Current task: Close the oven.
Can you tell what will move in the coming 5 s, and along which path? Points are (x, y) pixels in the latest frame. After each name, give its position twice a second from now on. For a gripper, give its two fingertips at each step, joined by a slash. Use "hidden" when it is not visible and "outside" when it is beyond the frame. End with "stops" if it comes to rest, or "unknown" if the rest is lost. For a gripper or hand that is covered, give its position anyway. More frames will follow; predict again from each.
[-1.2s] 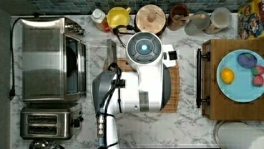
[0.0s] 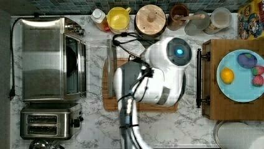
gripper: (142, 64)/(138, 63) (150, 69)/(147, 69) (138, 70)/(135, 70) (124, 65)/(121, 65) (125, 65)/(122, 65) (130, 72)/(127, 72) (125, 73)/(123, 73) (119, 73)/(117, 72) (118, 72)/(116, 72) (118, 72)/(116, 72) (111, 71)/(109, 71)

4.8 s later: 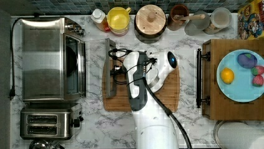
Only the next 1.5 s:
glass toaster oven door: (99, 68) (95, 68) (83, 67) (74, 67)
gripper: (116, 72)/(113, 72) (105, 70)/(102, 70) (83, 70)/(79, 70) (72, 72)/(68, 73)

